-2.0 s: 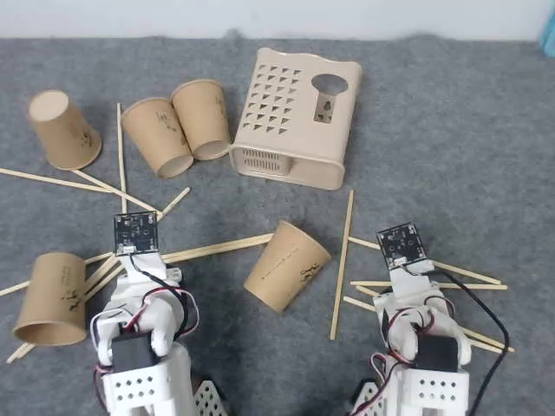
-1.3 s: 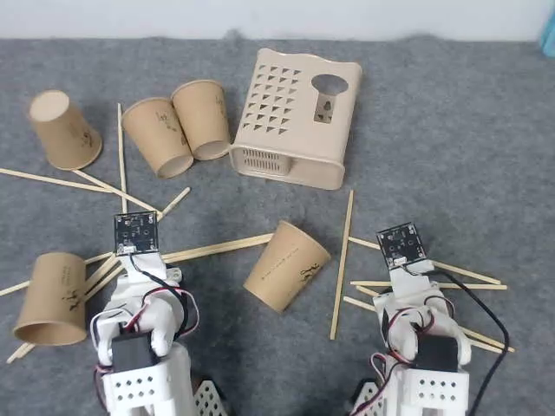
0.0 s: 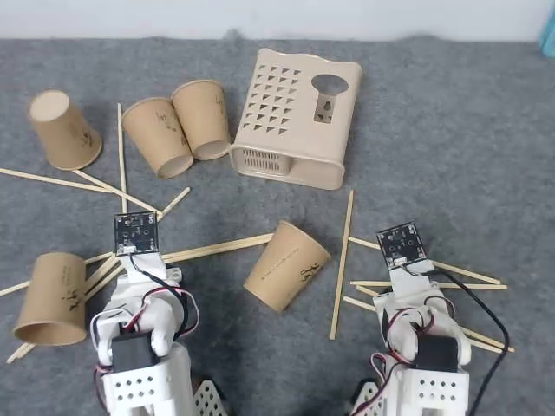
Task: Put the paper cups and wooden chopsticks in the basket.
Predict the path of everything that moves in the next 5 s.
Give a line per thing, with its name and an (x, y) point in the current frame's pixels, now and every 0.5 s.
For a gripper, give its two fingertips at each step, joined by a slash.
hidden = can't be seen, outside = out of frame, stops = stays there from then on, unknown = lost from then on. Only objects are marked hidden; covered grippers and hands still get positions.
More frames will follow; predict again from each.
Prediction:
left gripper: (158, 270)/(165, 270) (158, 270)/(165, 270) (158, 270)/(165, 270) (158, 270)/(165, 270) (158, 270)/(165, 270) (151, 224)/(158, 222) (160, 211)/(175, 210) (175, 183)/(202, 183) (204, 157)/(231, 162) (239, 161)/(265, 169) (281, 166)/(315, 176)
right gripper: (400, 283)/(393, 284) (400, 283)/(393, 284) (400, 283)/(393, 284) (400, 283)/(393, 284) (400, 283)/(393, 284) (398, 260)/(391, 263) (397, 235)/(390, 237) (394, 229)/(387, 231) (394, 231)/(387, 233) (394, 241)/(386, 243) (395, 237)/(384, 239)

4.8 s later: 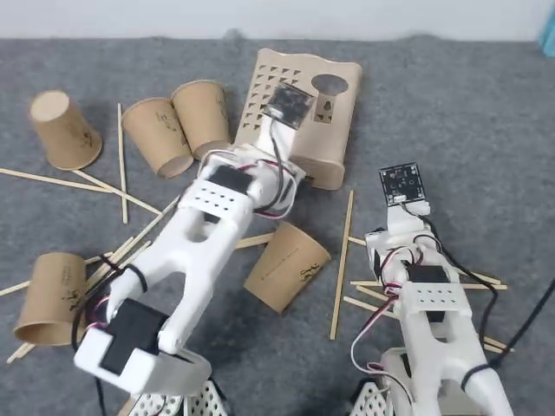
beige plastic basket: (297, 119) (297, 119) (297, 118) (298, 116) (299, 112) (305, 112) (319, 116) (328, 120) (316, 124) (304, 128) (297, 130)
brown paper cup: (157, 136) (157, 136) (157, 136) (157, 136) (157, 136) (157, 136) (157, 136) (155, 137) (144, 144) (132, 150) (126, 154)
left gripper: (271, 168)/(297, 180) (295, 163)/(342, 169) (304, 163)/(362, 166) (304, 162)/(360, 162) (309, 151)/(362, 147) (316, 145)/(362, 147) (321, 153)/(349, 165) (324, 156)/(341, 175) (320, 140)/(355, 154) (316, 124)/(370, 132) (321, 115)/(383, 119)

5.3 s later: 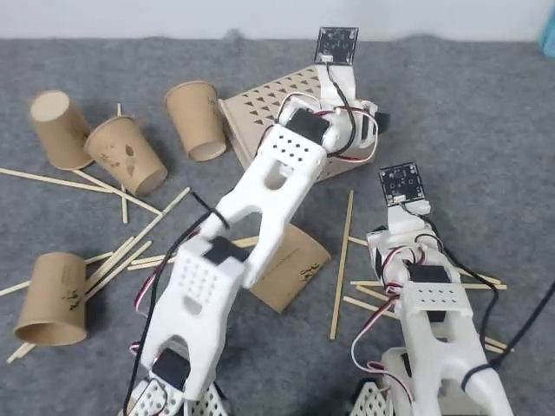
beige plastic basket: (297, 130) (297, 130) (296, 129) (299, 111) (305, 81) (311, 65) (313, 104) (316, 143) (319, 147) (319, 147) (311, 147)
left gripper: (332, 117)/(389, 118) (326, 122)/(373, 114) (333, 129)/(383, 122) (339, 122)/(389, 115) (342, 105)/(392, 97) (344, 96)/(391, 89) (336, 118)/(376, 121) (328, 140)/(360, 153) (346, 141)/(390, 150) (351, 137)/(400, 141) (345, 139)/(386, 141)

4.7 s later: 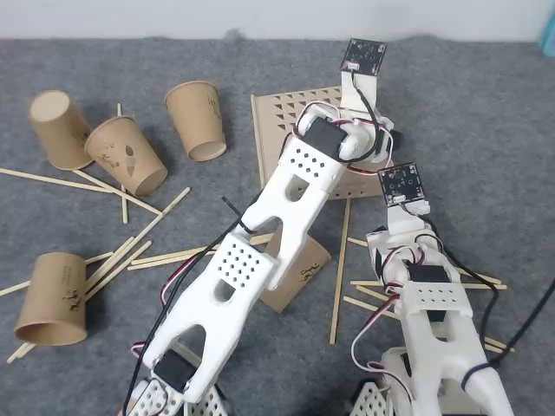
beige plastic basket: (319, 147) (306, 147) (293, 146) (283, 146) (282, 147) (299, 145) (353, 127) (387, 135) (416, 149) stops
left gripper: (351, 136)/(401, 139) (341, 141)/(376, 143) (331, 145)/(351, 148) (322, 149)/(331, 152) (321, 149)/(330, 152) (335, 150)/(343, 154) (347, 129)/(360, 131) (324, 107)/(347, 102) (293, 87)/(328, 75) (237, 145)/(267, 137) (182, 204)/(206, 200)
right gripper: (395, 234)/(379, 236) (395, 234)/(379, 236) (395, 234)/(379, 236) (395, 234)/(379, 236) (395, 234)/(379, 236) (395, 234)/(379, 236) (395, 234)/(379, 236) (395, 234)/(379, 236) (395, 234)/(379, 236) (405, 231)/(382, 236) (416, 228)/(385, 236)

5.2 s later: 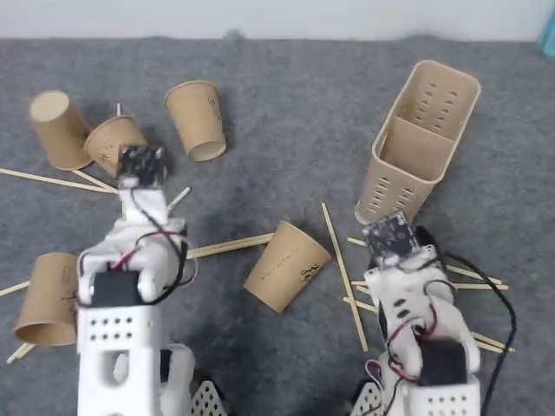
beige plastic basket: (416, 149) (416, 149) (416, 149) (416, 149) (402, 149) (402, 151) (402, 151) (402, 151) (399, 143) (390, 123) (348, 128)
left gripper: (160, 227)/(182, 225) (155, 244)/(175, 241) (154, 238)/(166, 236) (154, 234)/(179, 228) (158, 234)/(186, 229) stops
right gripper: (420, 227)/(387, 236) (487, 205)/(442, 211) (488, 117)/(464, 115) (460, 110)/(447, 111) (452, 120)/(442, 118) (458, 114)/(447, 111) (446, 113)/(434, 115) (416, 128)/(406, 140) (397, 129)/(390, 143) (397, 108)/(390, 113) (365, 107)/(358, 106)

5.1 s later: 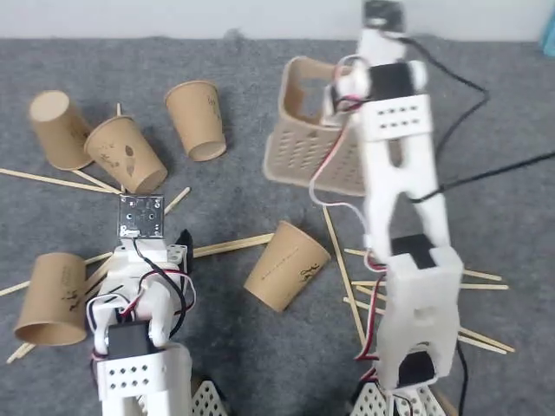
beige plastic basket: (338, 130) (309, 143) stops
brown paper cup: (287, 266) (287, 266) (287, 266) (287, 266) (287, 266) (287, 266) (280, 263) (261, 259) (251, 262) (298, 254) (364, 231)
right gripper: (357, 107)/(349, 106) (319, 121)/(310, 123) (313, 145)/(304, 152) (307, 169)/(297, 182) (302, 216)/(291, 234) (299, 238)/(287, 258) (293, 237)/(285, 250) (277, 245)/(273, 256) (268, 255)/(267, 264) (316, 249)/(314, 258) (384, 230)/(382, 238)

